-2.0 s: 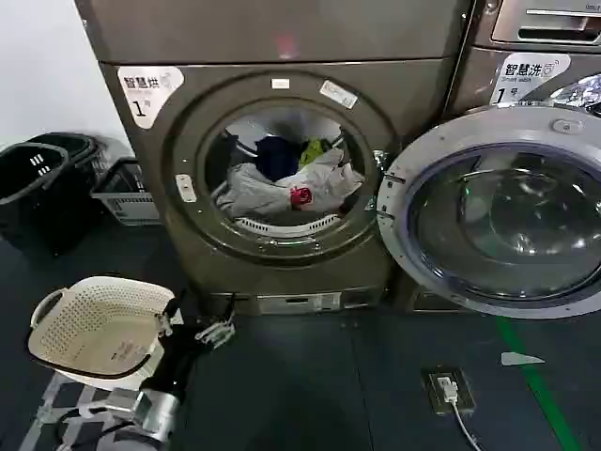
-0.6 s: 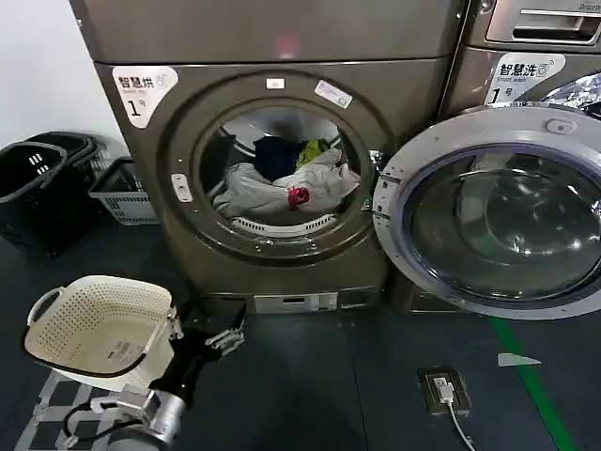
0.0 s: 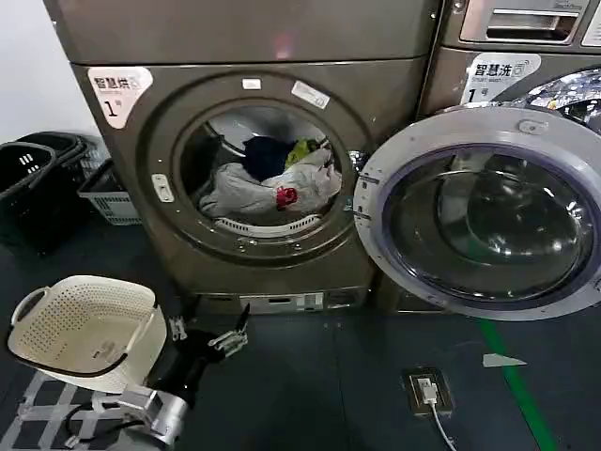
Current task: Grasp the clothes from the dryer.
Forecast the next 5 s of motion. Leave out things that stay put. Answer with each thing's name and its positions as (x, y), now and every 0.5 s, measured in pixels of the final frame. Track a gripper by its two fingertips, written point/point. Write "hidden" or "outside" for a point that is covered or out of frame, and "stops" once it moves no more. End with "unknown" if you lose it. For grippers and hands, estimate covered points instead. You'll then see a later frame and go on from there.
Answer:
grey shirt with red print: (271, 191) (258, 191) (244, 192) (244, 192) (243, 194) (242, 199) (239, 207) (238, 219) (236, 232) (232, 246) (228, 261)
robot's left gripper: (222, 303)/(257, 312) (230, 305)/(264, 314) (231, 303)/(265, 314) (227, 301)/(262, 311) (215, 293)/(251, 301) (212, 291)/(249, 298) (213, 292)/(250, 299) (216, 292)/(253, 300) stops

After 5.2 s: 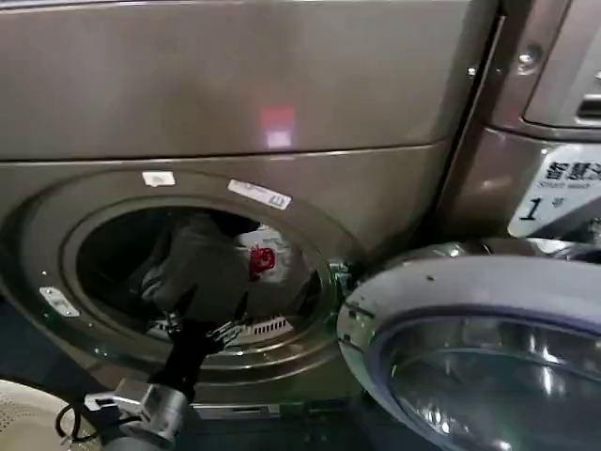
robot's left gripper: (211, 281)/(248, 295) (238, 247)/(258, 273) (260, 236)/(267, 265) (278, 236)/(277, 264) (282, 250)/(279, 277) (266, 256)/(263, 282) (265, 264)/(263, 288) (261, 277)/(258, 300) (257, 282)/(254, 306) (256, 289)/(256, 302) (254, 291)/(254, 299)

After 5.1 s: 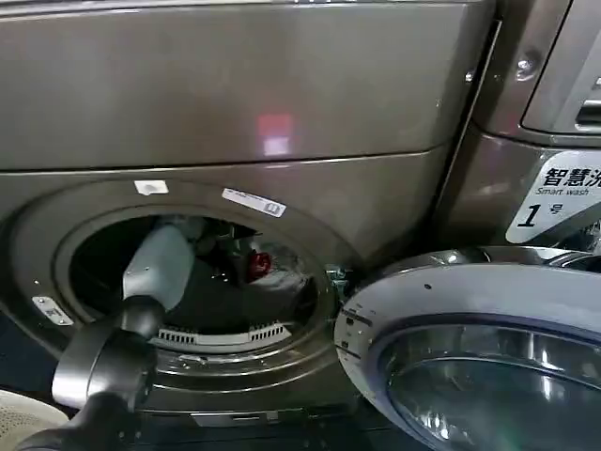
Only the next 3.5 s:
grey shirt with red print: (230, 277) (232, 276) (239, 272) (249, 268) (247, 270) (240, 273) (234, 276) (231, 279)
robot's left gripper: (253, 293)/(253, 296) (251, 293)/(251, 293) (258, 285)/(258, 285) (281, 246)/(281, 246) (277, 206)/(277, 206) (253, 197)/(253, 197) (231, 217)/(231, 217) (220, 234)/(220, 234)

